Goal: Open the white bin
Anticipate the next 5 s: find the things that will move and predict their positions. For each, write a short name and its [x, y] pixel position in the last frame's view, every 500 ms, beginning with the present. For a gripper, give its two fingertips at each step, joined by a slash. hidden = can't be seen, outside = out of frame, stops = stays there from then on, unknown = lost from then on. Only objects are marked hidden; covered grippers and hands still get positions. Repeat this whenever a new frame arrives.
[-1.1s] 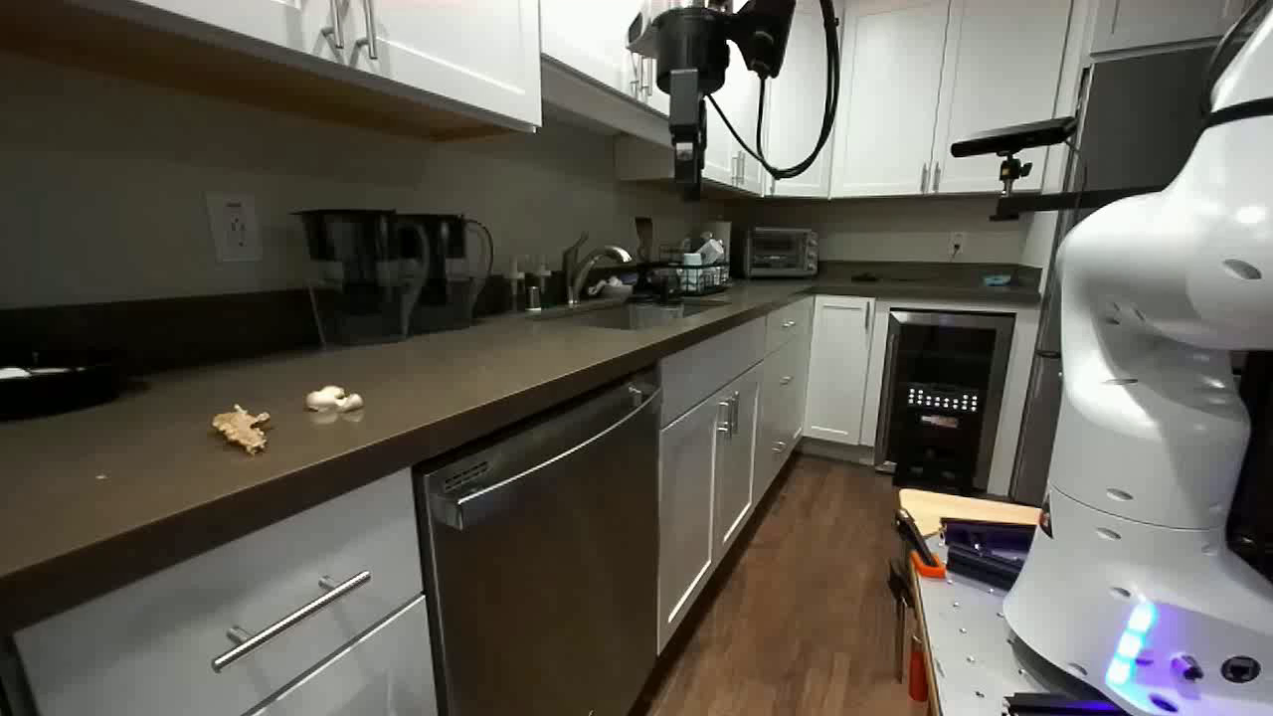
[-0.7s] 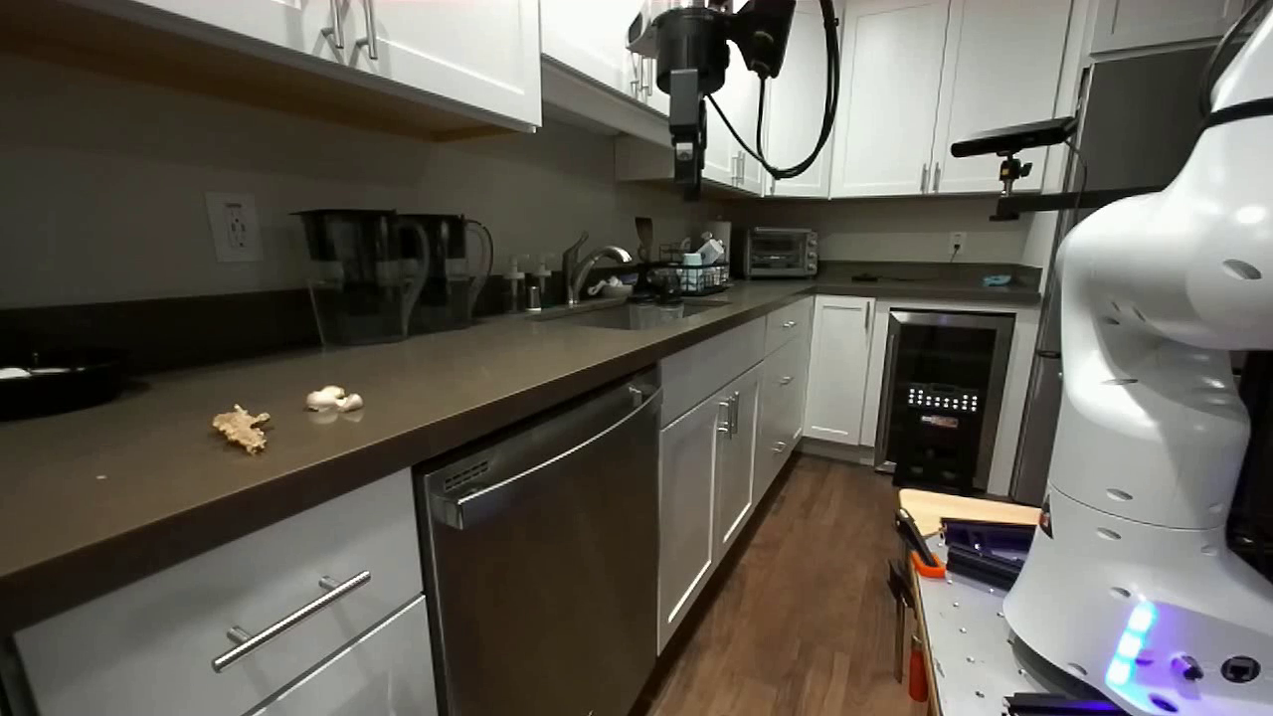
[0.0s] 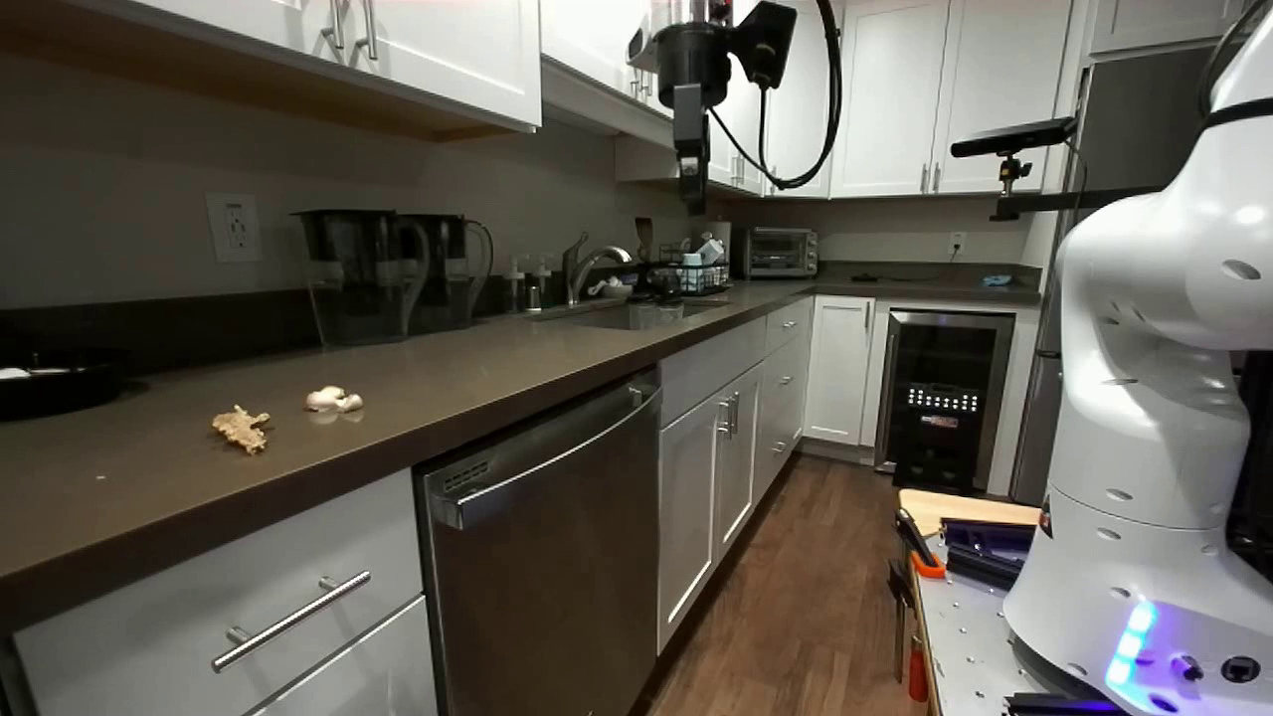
gripper: [698, 216]/[691, 203] [721, 325]/[721, 329] [718, 441]/[727, 471] [734, 586]/[742, 659] outside outside outside outside outside outside outside

